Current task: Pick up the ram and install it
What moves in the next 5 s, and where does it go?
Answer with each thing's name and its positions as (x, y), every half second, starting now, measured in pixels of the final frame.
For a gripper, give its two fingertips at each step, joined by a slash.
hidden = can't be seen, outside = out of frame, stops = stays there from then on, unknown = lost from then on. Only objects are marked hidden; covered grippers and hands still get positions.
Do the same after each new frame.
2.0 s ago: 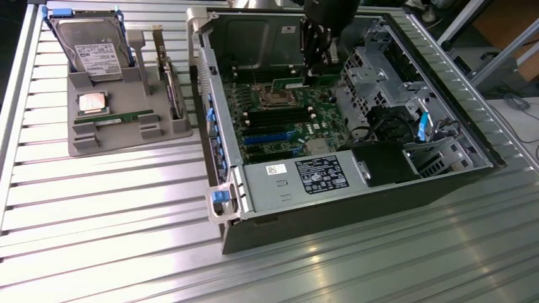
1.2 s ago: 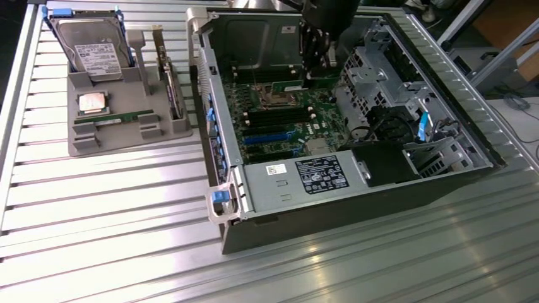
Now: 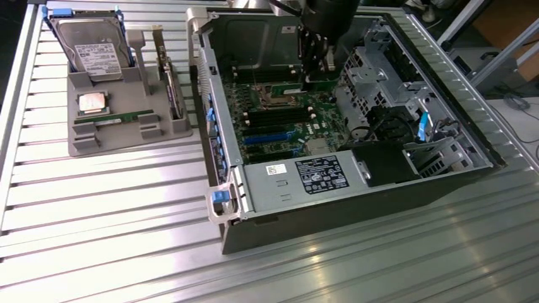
green RAM stick: (304, 88) (303, 88) (302, 90) (299, 93) (297, 95) (295, 98) (293, 100) (292, 101) (291, 102) stops
gripper: (305, 89)/(305, 86) (304, 90)/(304, 87) (302, 92)/(302, 89) (300, 94)/(300, 91) (298, 97)/(298, 93) (296, 99)/(296, 96) (294, 102)/(294, 98) (293, 103)/(293, 99) (292, 104)/(292, 101) stops

